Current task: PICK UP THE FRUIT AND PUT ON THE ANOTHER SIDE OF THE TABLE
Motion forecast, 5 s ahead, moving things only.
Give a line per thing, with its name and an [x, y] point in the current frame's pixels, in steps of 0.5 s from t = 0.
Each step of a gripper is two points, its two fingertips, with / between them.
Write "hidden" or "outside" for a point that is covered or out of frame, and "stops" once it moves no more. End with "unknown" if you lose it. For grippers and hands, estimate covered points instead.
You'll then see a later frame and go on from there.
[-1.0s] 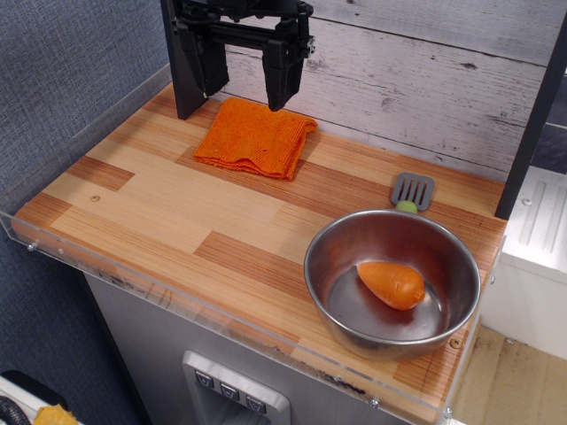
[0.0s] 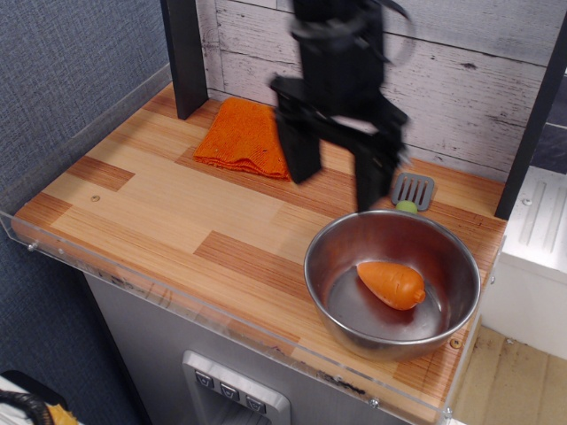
orange toy carrot: [392, 284] [392, 284] [392, 284] [409, 288] [410, 286] [404, 284] [406, 243] [307, 115] [191, 105] [191, 140] [192, 175]
steel bowl: [392, 283] [392, 283] [392, 283] [411, 272] [413, 267] stops
black robot gripper: [304, 178]/[369, 207] [346, 219]/[407, 255] [376, 249]/[433, 288] [406, 265]/[456, 311] [403, 274]/[452, 318] [388, 278]/[427, 312] [391, 238]/[430, 265] [292, 111]/[335, 130] [172, 108]/[221, 122] [174, 141]/[216, 157] [178, 177]/[214, 192]

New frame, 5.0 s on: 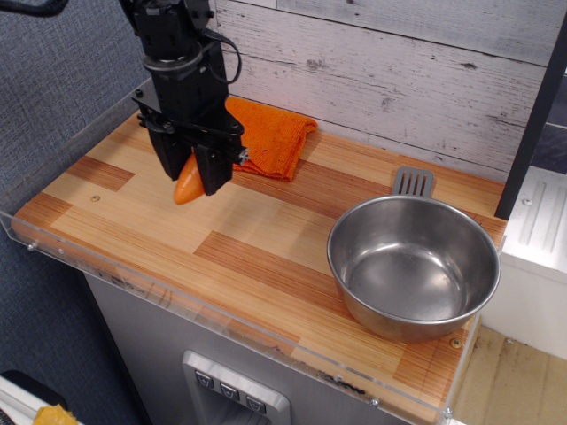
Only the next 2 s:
orange toy carrot: [192, 175] [166, 217] [167, 244] [169, 245] [155, 239]
black robot gripper: [178, 177]/[214, 192] [149, 218]/[185, 231] [144, 228]/[194, 246] [168, 166]/[224, 187] [186, 143]/[248, 164]

